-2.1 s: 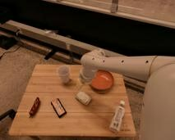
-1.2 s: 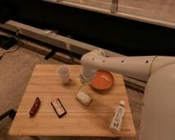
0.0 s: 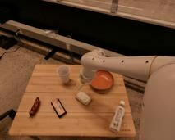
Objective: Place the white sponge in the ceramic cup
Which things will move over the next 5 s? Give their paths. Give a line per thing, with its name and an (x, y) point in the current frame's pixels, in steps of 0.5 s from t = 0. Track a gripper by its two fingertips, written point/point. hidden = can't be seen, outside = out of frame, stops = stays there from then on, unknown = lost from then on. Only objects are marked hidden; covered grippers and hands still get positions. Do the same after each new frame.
white sponge: (83, 98) (83, 98) (83, 98) (83, 98) (84, 98) (87, 96) stops
robot's right gripper: (77, 90)/(88, 83) (79, 93)/(90, 85) (78, 98)/(89, 91) (76, 102)/(86, 95) (76, 104)/(86, 97) (79, 100)/(89, 93) (79, 99)/(89, 92) (79, 98)/(88, 91) (79, 97)/(88, 90) stops

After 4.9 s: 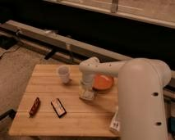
white sponge: (87, 95) (87, 96) (87, 96) (85, 92) (80, 83) (73, 73) (67, 68) (64, 67) (63, 68) (63, 69) (63, 70)
robot's right gripper: (80, 97)/(89, 90) (80, 99)/(89, 92) (81, 100)/(88, 93) (83, 92)/(83, 92) (79, 82)/(79, 82) (70, 72)/(70, 71) (66, 68)/(67, 67) (62, 66)/(63, 66) (59, 68)/(63, 64) (55, 72)/(65, 63) (54, 73)/(65, 64)

